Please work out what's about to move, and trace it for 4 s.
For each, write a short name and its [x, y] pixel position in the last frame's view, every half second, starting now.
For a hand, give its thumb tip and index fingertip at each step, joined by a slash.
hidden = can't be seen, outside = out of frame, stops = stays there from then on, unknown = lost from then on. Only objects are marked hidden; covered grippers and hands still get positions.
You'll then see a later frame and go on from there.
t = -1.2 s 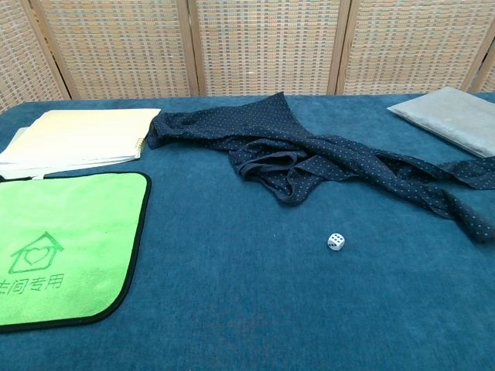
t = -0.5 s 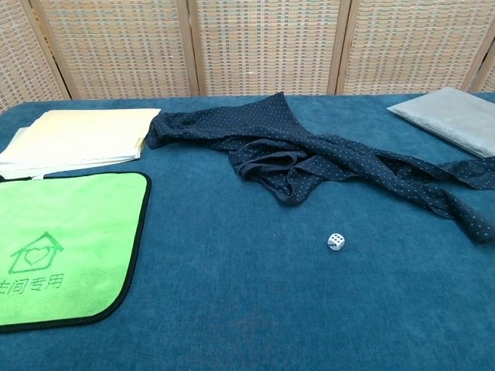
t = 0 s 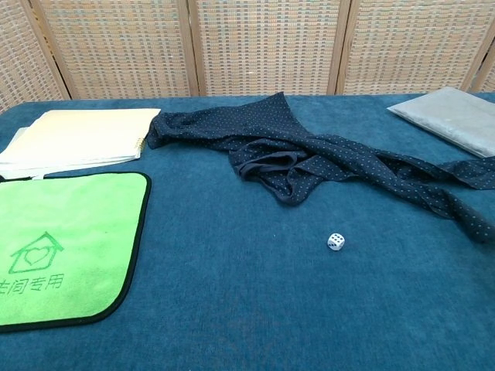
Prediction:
white die with black pips: [336, 242] [336, 242] [336, 242] [336, 242] [336, 242] [336, 242] [333, 238] [329, 169] [275, 178]
five-fingered robot hand: outside [391, 223]/[370, 184] [350, 258]/[329, 224] [330, 257]/[315, 232] [336, 252]/[323, 230] [341, 254]/[329, 234] [336, 249]/[328, 232] [334, 179]/[322, 163] [387, 170]/[348, 119]

